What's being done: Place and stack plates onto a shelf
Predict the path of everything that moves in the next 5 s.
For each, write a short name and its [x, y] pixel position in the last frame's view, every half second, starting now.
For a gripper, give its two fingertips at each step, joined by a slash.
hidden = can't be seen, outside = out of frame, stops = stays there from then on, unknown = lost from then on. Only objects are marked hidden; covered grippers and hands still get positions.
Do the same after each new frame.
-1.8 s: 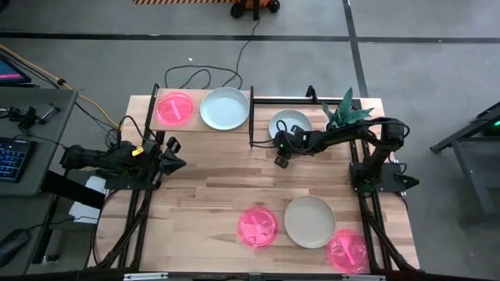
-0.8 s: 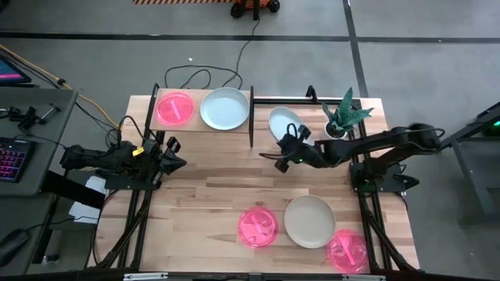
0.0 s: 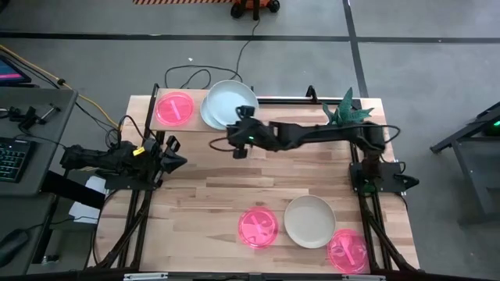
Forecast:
robot's right gripper: [228, 126]/[228, 126] [224, 125]/[224, 125] [221, 129]/[221, 129] [223, 127]/[223, 124] [228, 126]/[229, 118] [253, 159]/[253, 151] [291, 190]/[293, 182] [308, 204]/[310, 198] [309, 203]/[312, 197] [304, 199]/[306, 192] [311, 197]/[314, 191]

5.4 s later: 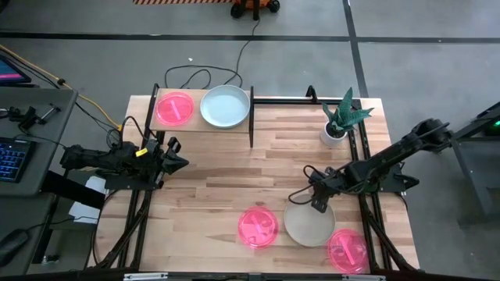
beige plate: [309, 220] [303, 221] [292, 220] [256, 161] [230, 114] [226, 105] [224, 99] [225, 105] stops
robot's right gripper: [312, 197]/[314, 191] [312, 200]/[314, 195] [297, 199]/[297, 199] [266, 155]/[266, 155] [247, 90]/[247, 90] [240, 82]/[240, 82] [241, 85]/[241, 85] [240, 85]/[246, 81] [265, 130]/[268, 124] [271, 188]/[273, 183] [271, 205]/[274, 201]

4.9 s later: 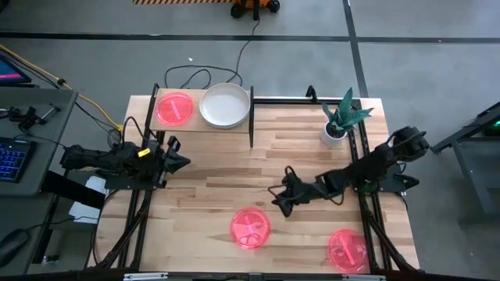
translucent pink plate: [250, 228] [250, 228] [245, 227] [239, 227] [229, 216] [204, 155] [197, 93] [190, 98] [183, 101] [177, 104] [174, 108]
robot's left gripper: [189, 161]/[189, 161] [190, 162]/[190, 162] [190, 162]/[190, 162] [191, 162]/[191, 162] [180, 166]/[180, 166] [177, 166]/[177, 166] [177, 166]/[177, 166] [180, 159]/[180, 159] [182, 155]/[182, 155] stops
robot's right gripper: [272, 202]/[274, 198] [265, 215]/[268, 211] [261, 218]/[263, 213] [256, 214]/[256, 214] [237, 204]/[237, 204] [209, 135]/[209, 135] [210, 79]/[210, 79] [203, 85]/[203, 85] [195, 90]/[195, 90] [192, 90]/[194, 90] [189, 94]/[192, 92]

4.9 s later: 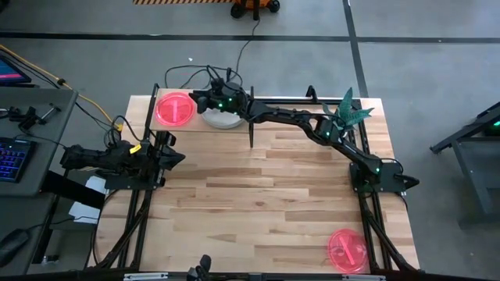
translucent pink plate: [348, 251] [348, 251] [348, 251] [348, 251] [348, 251] [327, 243] [296, 227] [281, 214] stops
robot's right gripper: [190, 94]/[194, 92] [213, 96]/[216, 91] [266, 125]/[270, 118] [311, 198]/[315, 193] [340, 248]/[340, 248] [335, 247]/[336, 247] [281, 215]/[281, 215] [270, 206]/[270, 206] [272, 213]/[272, 213] [272, 214]/[272, 214] [271, 210]/[271, 210]

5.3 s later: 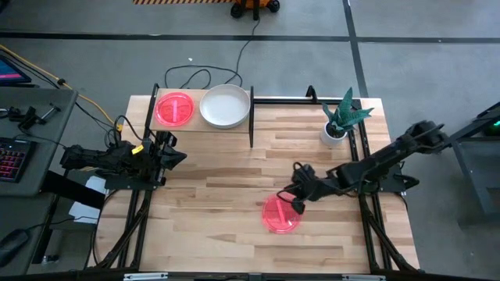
translucent pink plate: [281, 213] [281, 213] [281, 213] [280, 213] [280, 213] [261, 210] [241, 195] [213, 134] [183, 99] [175, 102] [175, 108]
robot's left gripper: [185, 156]/[185, 156] [185, 154]/[185, 154] [185, 155]/[185, 155] [186, 155]/[186, 155] [186, 155]/[186, 155] [186, 155]/[186, 155] [180, 157]/[180, 157] [171, 162]/[171, 162] stops
robot's right gripper: [283, 190]/[283, 190] [290, 187]/[290, 187] [289, 187]/[291, 183] [287, 199]/[291, 193] [289, 205]/[291, 200] [277, 201]/[277, 201] [250, 180]/[250, 180] [231, 112]/[231, 112] [199, 85]/[199, 85] [195, 88]/[195, 88] [189, 95]/[193, 93]

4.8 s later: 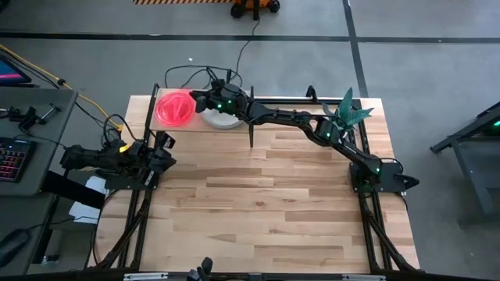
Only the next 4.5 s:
robot's left gripper: [174, 161]/[174, 161] [177, 162]/[177, 162] [189, 151]/[189, 151] [188, 153]/[188, 153] [188, 153]/[188, 153] [190, 154]/[190, 154] [194, 164]/[194, 164] [196, 166]/[196, 166] [196, 162]/[196, 162] [196, 162]/[196, 162]
robot's right gripper: [191, 92]/[193, 91] [188, 96]/[192, 92] [220, 112]/[224, 103] [267, 131]/[271, 122] [276, 159]/[279, 150] [278, 162]/[279, 152] [278, 162]/[279, 153] [284, 163]/[286, 153] [302, 157]/[305, 149] [306, 152]/[306, 151]

